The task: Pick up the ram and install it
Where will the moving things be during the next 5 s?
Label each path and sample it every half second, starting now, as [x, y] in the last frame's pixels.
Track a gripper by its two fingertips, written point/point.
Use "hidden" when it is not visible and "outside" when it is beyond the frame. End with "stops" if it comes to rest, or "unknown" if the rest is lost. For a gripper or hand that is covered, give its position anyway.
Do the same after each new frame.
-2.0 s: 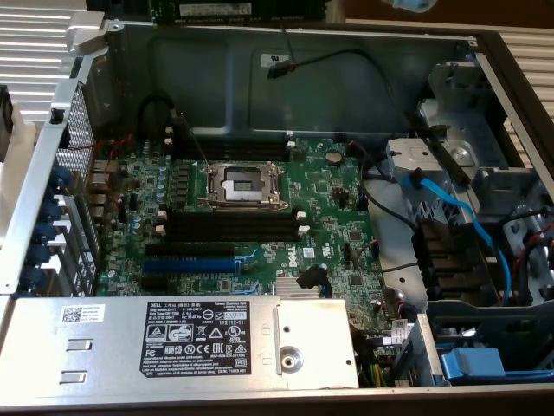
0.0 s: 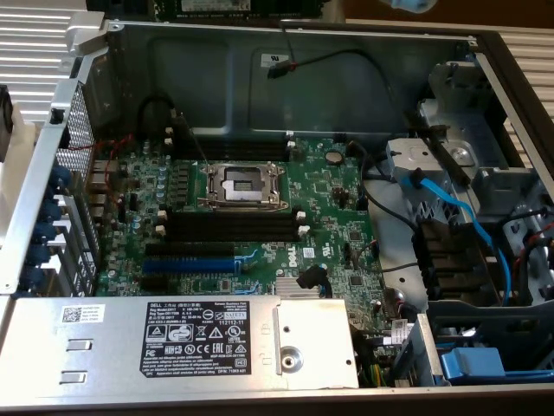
green RAM stick: [240, 7] [239, 8] [238, 9] [237, 10] [237, 19] [237, 31] [238, 42] [239, 52] [239, 62] [239, 72] [239, 81]
gripper: outside outside outside [228, 7]/[229, 8] [228, 18]/[229, 19] [229, 28]/[229, 30] [231, 39]/[231, 40] [232, 49]/[232, 51] [231, 58]/[232, 60] [232, 70]/[232, 71] [231, 79]/[231, 81]

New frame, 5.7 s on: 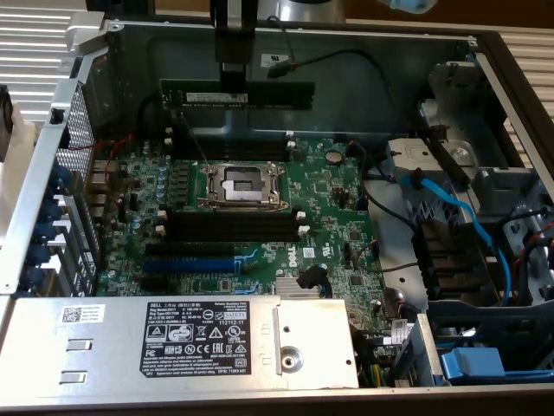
green RAM stick: [238, 94] [238, 109] [238, 124] [237, 139] [237, 153] [237, 168] [237, 180] [239, 187] [241, 194] [243, 201] [243, 207]
gripper: [230, 93]/[230, 94] [230, 106]/[230, 107] [230, 123]/[230, 124] [230, 141]/[230, 142] [230, 151]/[230, 152] [230, 163]/[230, 165] [230, 182]/[231, 183] [232, 193]/[232, 194] [231, 198]/[231, 199] [232, 202]/[232, 203] [238, 208]/[238, 210]

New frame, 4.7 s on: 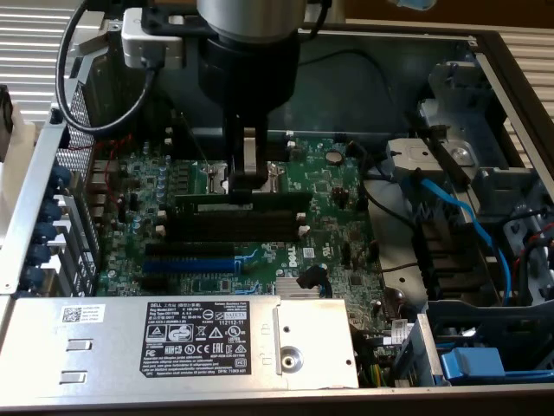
green RAM stick: [243, 204] [242, 208] [240, 211] [236, 213] [235, 212] [234, 213] stops
gripper: [237, 204]/[238, 206] [238, 210]/[238, 212] [235, 213]/[235, 214] [233, 216]/[233, 217] [232, 215]/[232, 216] [231, 215]/[231, 217] [228, 215]/[228, 217] stops

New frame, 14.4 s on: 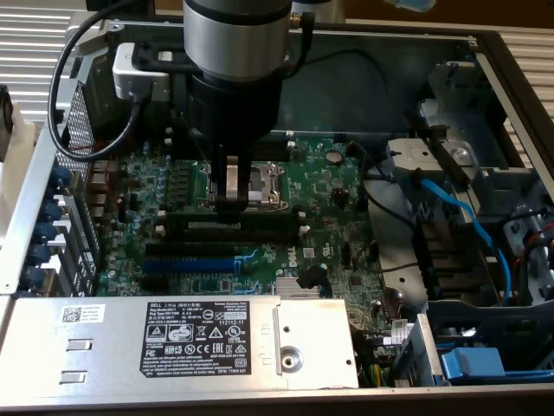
gripper: [227, 226]/[227, 228] [227, 227]/[227, 228] [227, 227]/[227, 228] [227, 228]/[227, 230] [227, 228]/[227, 230] [227, 228]/[227, 230] [227, 223]/[227, 235] [227, 223]/[227, 235] [227, 216]/[227, 228] stops

